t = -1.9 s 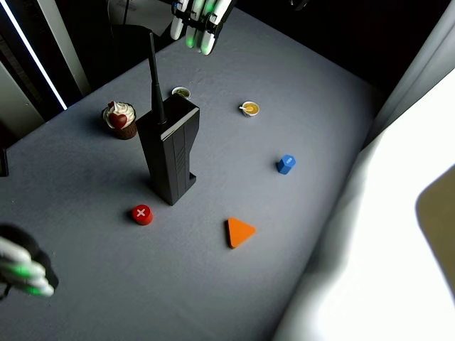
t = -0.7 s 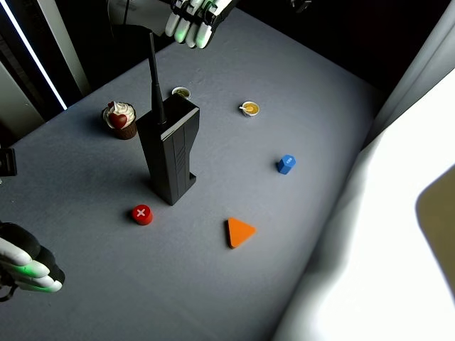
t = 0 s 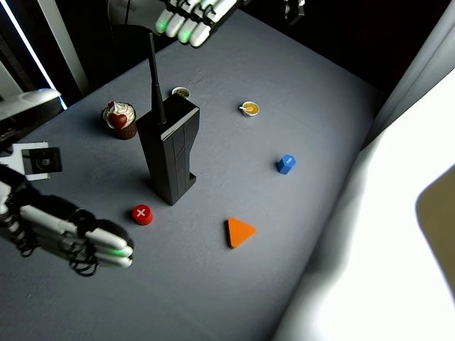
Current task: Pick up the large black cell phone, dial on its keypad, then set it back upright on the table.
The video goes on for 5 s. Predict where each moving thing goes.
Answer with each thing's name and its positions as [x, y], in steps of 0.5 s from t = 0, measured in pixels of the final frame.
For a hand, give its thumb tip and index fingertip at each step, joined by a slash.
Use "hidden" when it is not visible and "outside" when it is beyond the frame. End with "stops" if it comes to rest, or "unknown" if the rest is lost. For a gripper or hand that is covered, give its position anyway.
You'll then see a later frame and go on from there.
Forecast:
large black cell phone: [168, 144] [168, 144] [168, 144] [168, 144] [168, 144] [170, 143] [172, 140] [173, 137] [173, 125] [171, 107] [173, 83]
left robot hand: [59, 96]/[132, 249] [100, 67]/[168, 197] [131, 88]/[184, 194] [152, 98]/[197, 193] [161, 98]/[208, 186] [166, 95]/[211, 168] [171, 93]/[210, 145] [176, 92]/[209, 122] [168, 75]/[205, 90] [153, 50]/[200, 53] [153, 27]/[203, 29]
right robot hand: [162, 0]/[159, 30] [167, 0]/[167, 39] [170, 0]/[169, 36] [172, 0]/[172, 37] [178, 0]/[181, 40] [183, 0]/[187, 40] [185, 0]/[190, 37] [187, 0]/[194, 34] [188, 0]/[195, 34] [188, 0]/[196, 35] [193, 0]/[201, 29]

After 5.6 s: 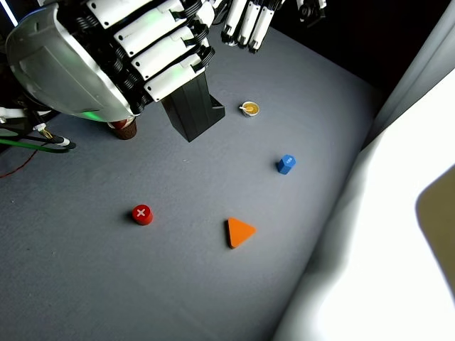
large black cell phone: [175, 55] [178, 43] [178, 39] [170, 36] [173, 47] [169, 76] [165, 100] [156, 121] [156, 134] [164, 139] [169, 145]
left robot hand: [153, 0]/[208, 0] [156, 0]/[217, 0] [156, 0]/[213, 0] [149, 0]/[203, 0] [149, 0]/[208, 0] [141, 10]/[204, 10] [139, 36]/[196, 38] [142, 67]/[186, 81] [142, 85]/[183, 102] [154, 94]/[194, 110] [161, 102]/[198, 119]
right robot hand: [199, 0]/[208, 21] [203, 0]/[211, 32] [203, 0]/[213, 48] [203, 0]/[208, 50] [199, 0]/[208, 25] [188, 0]/[193, 11] [181, 0]/[184, 8] [178, 0]/[181, 16] [175, 0]/[178, 15] [179, 0]/[183, 6] [179, 0]/[183, 14]

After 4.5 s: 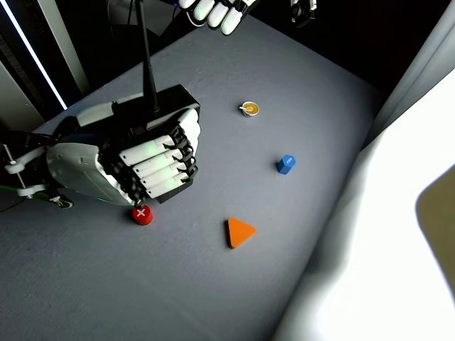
large black cell phone: [164, 139] [169, 145] [172, 149] stops
left robot hand: [154, 94]/[194, 110] [161, 102]/[198, 119] [166, 107]/[203, 124] [167, 104]/[203, 121] [166, 105]/[201, 121] [165, 105]/[199, 120] [164, 105]/[198, 120] [164, 105]/[198, 120] [164, 105]/[201, 123] [162, 106]/[209, 130] [154, 94]/[212, 140]
right robot hand: [179, 0]/[183, 6] [179, 0]/[183, 14] [178, 0]/[181, 16] [178, 0]/[181, 16] [176, 0]/[179, 16] [175, 0]/[177, 15] [174, 0]/[176, 15] [173, 0]/[175, 14] [171, 0]/[174, 13] stops

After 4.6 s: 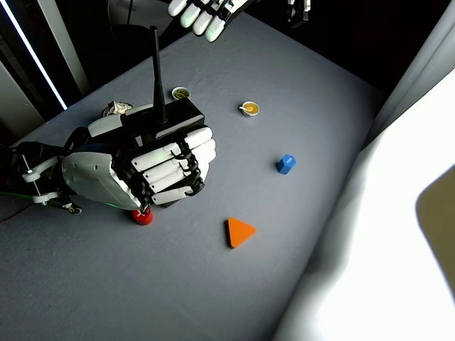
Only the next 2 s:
left robot hand: [162, 106]/[210, 131] [151, 92]/[213, 142] [124, 68]/[211, 153] [85, 46]/[206, 155] [61, 35]/[198, 151]

